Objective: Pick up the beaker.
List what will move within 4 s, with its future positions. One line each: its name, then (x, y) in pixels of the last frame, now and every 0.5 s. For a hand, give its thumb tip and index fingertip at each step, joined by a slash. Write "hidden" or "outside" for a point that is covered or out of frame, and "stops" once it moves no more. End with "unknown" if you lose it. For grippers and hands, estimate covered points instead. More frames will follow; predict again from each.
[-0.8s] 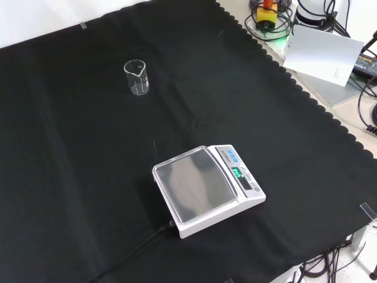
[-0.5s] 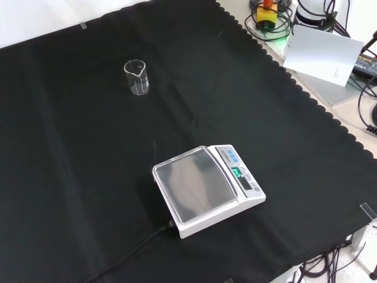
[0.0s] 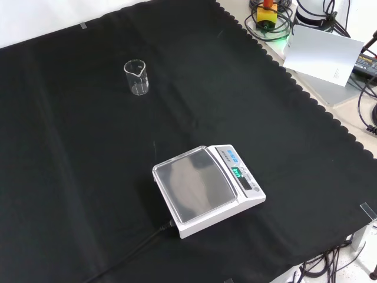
white five-fingered robot hand: outside (195, 9)/(143, 0) (182, 28)/(129, 11) (172, 53)/(121, 33) (165, 66)/(117, 49) (154, 71)/(109, 56) (151, 77)/(108, 64) (152, 84)/(109, 73) (152, 88)/(109, 78)

